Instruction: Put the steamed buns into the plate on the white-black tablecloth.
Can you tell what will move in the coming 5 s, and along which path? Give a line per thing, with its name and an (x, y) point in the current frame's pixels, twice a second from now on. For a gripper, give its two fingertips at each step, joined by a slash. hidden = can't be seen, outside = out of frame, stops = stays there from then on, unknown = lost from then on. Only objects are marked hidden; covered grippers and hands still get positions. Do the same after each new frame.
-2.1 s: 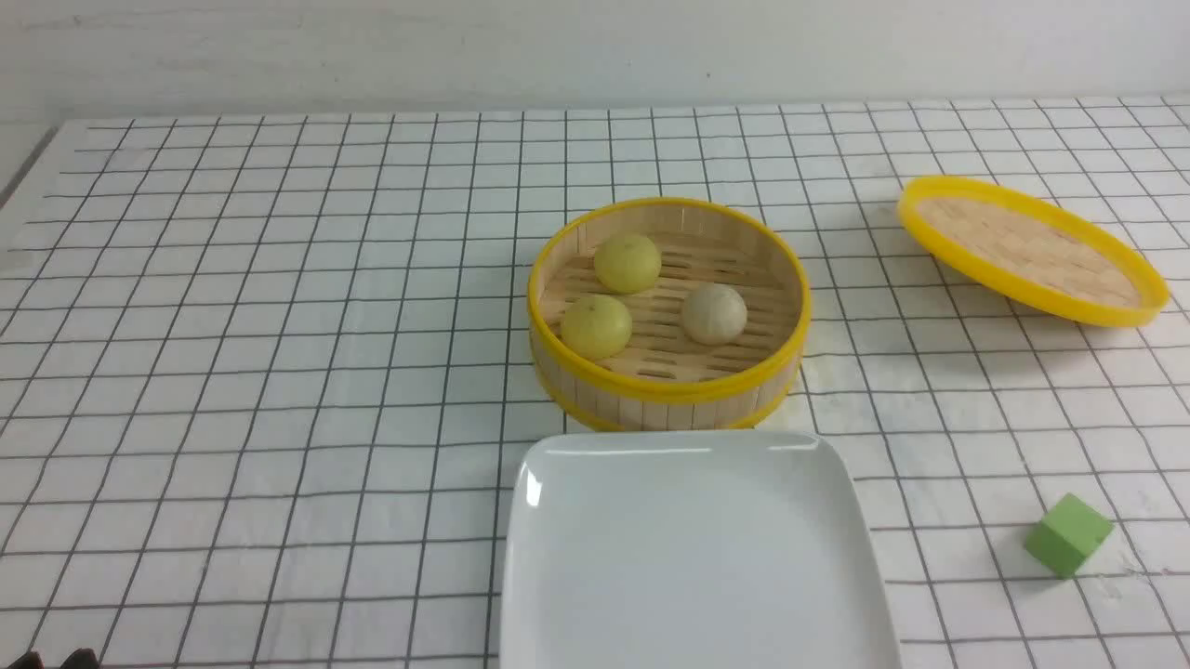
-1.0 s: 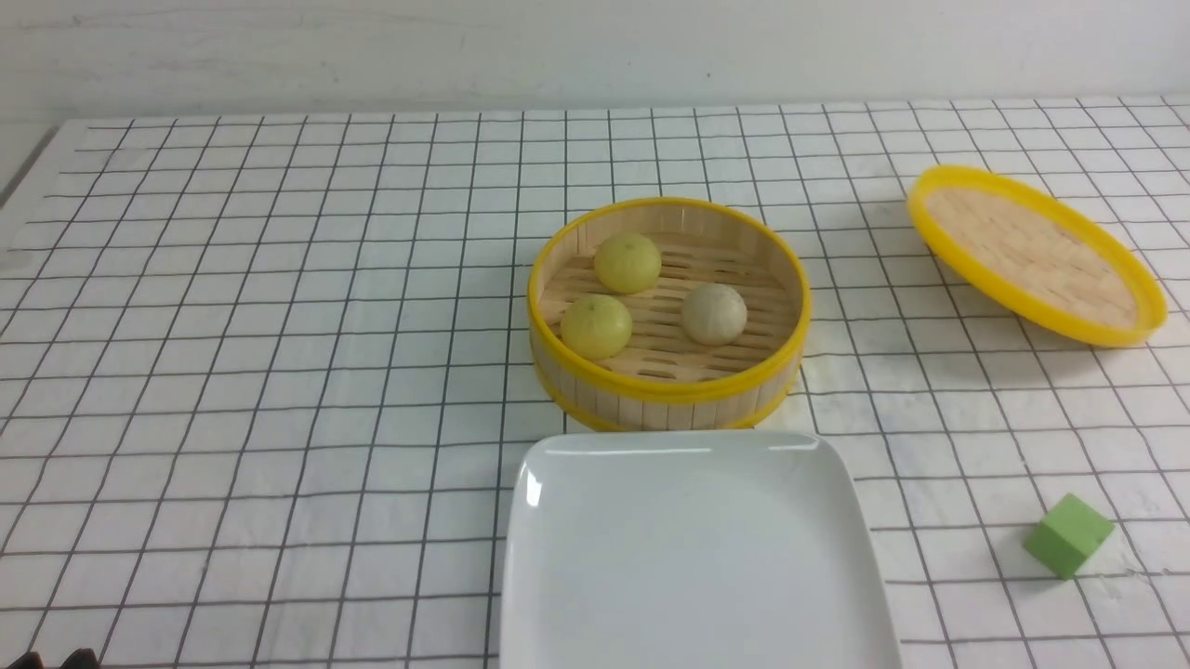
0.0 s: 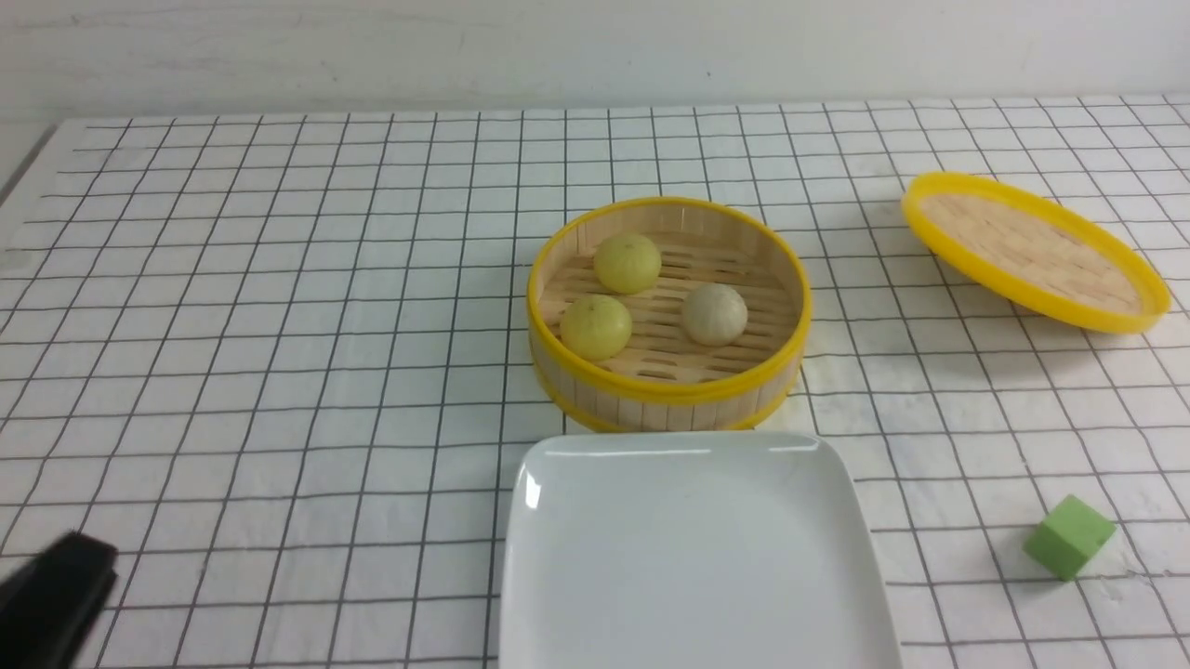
white steamed bun: (714, 314) (714, 314) (714, 314) (714, 314) (743, 292) (763, 450) (761, 569) (756, 577) stops
yellow steamed bun: (595, 325) (595, 325) (595, 325) (595, 325) (595, 325) (595, 325) (595, 325) (595, 325) (595, 325) (595, 325) (577, 352)
robot's left gripper: (91, 579)/(90, 557) outside (217, 633)/(218, 632) (215, 622)/(221, 620) (213, 622)/(223, 619) (209, 594)/(221, 591) (196, 554)/(212, 549) (324, 483)/(325, 483) (563, 307)/(610, 306) (577, 291)/(624, 305) (604, 304)/(606, 305)
robot's right gripper: outside outside (922, 350)/(942, 350) (731, 300)/(765, 291) (730, 304)/(734, 302) (802, 498)/(807, 497) (784, 524)/(840, 506) (1154, 574)/(1154, 574) (1172, 653)/(1173, 653) (1153, 619)/(1155, 617) (1150, 614)/(1154, 611)

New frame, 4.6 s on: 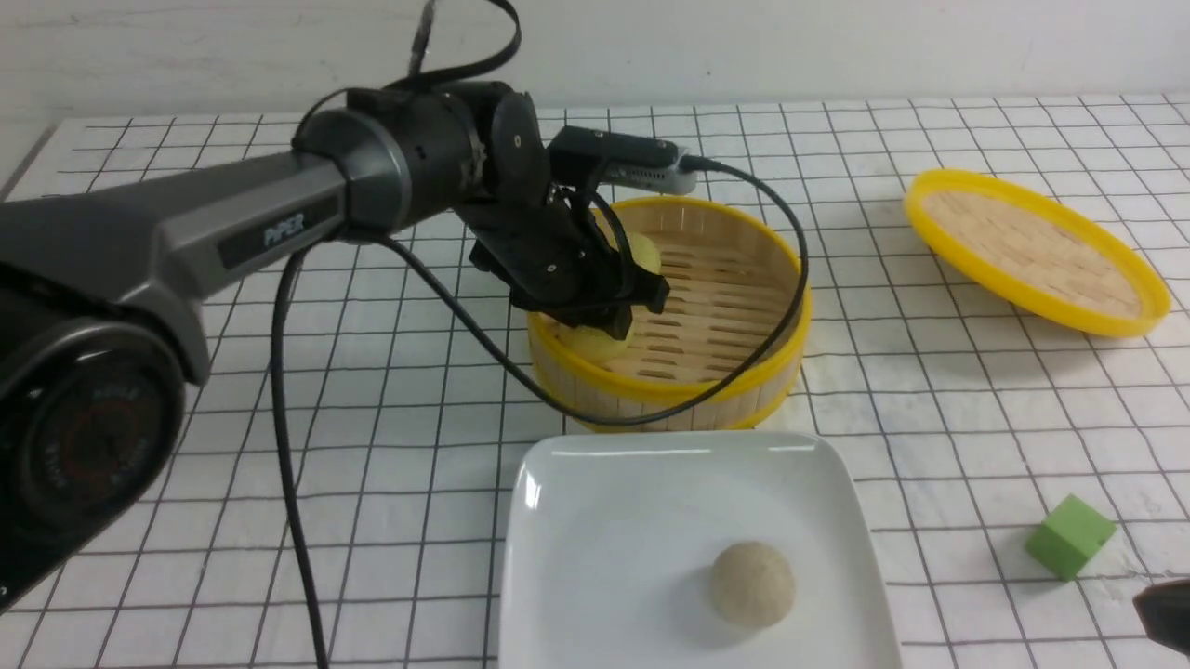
yellow steamed bun: (595, 325) (572, 358) (587, 439) (646, 524) (653, 531) stops
yellow steamed bun: (627, 262) (627, 262) hidden hidden hidden hidden (628, 268) (588, 26) (502, 459) (597, 626) (591, 632)
robot's left gripper: (586, 316)/(627, 327) (595, 271)/(598, 271) (575, 423)/(579, 424) (624, 476)/(676, 489) (614, 248)/(614, 248) (597, 250)/(648, 248) (624, 256)/(636, 255) outside (475, 532)/(480, 533) (595, 595)/(624, 601) (584, 536)/(648, 553)
robot's right gripper: (1151, 615)/(1154, 613) (1150, 614)/(1154, 611) (1144, 612)/(1150, 608) (1140, 612)/(1149, 606) (1131, 613)/(1144, 604) (1122, 617)/(1139, 607) (1120, 618)/(1139, 606) (1121, 625)/(1140, 613) (1122, 636)/(1144, 622) (1165, 655)/(1179, 645) outside

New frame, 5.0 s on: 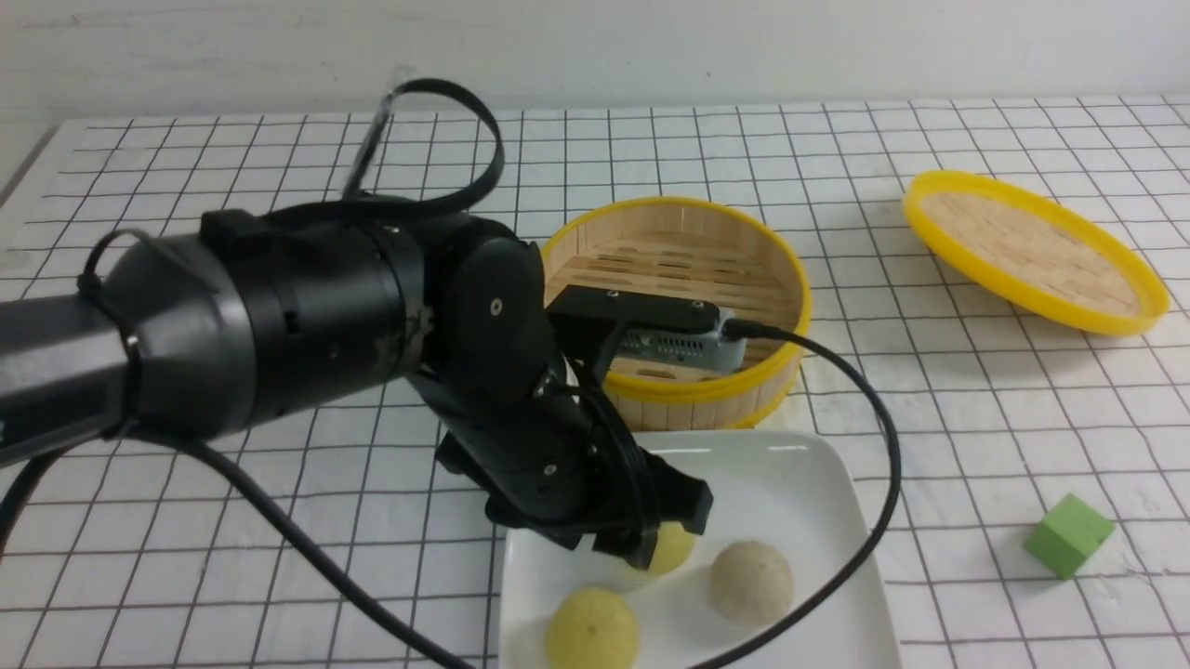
robot's left gripper: (584, 534)/(647, 551) (605, 549)/(607, 550) (608, 543)/(608, 544) (602, 539)/(604, 539) (596, 514)/(598, 515) (428, 428)/(431, 429) (149, 595)/(153, 596) (135, 615)/(139, 616) (26, 552)/(35, 554) (120, 560)/(131, 563) outside/(48, 667)

